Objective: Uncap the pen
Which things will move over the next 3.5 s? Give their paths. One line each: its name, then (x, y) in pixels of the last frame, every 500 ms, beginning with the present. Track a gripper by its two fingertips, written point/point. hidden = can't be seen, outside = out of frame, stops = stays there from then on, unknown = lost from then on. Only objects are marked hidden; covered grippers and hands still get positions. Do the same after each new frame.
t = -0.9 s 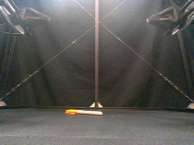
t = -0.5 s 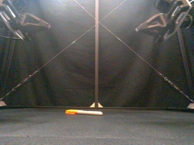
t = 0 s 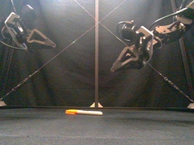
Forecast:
marker pen with orange cap: (84, 113) (84, 113) (84, 113) (84, 113) (84, 110) (81, 96) (78, 79) (75, 62)
robot's left gripper: (49, 43)/(49, 43) (49, 44)/(49, 44) (49, 45)/(48, 44) (48, 47)/(48, 45) (49, 48)/(48, 45) (50, 51)/(48, 43) (56, 58)/(54, 49) (58, 60)/(57, 51)
robot's right gripper: (115, 61)/(115, 62) (98, 75)/(101, 81) (90, 94)/(94, 98) (89, 100)/(93, 103) (93, 104)/(94, 105) (88, 71)/(89, 72) (83, 58)/(84, 60) (87, 51)/(87, 53)

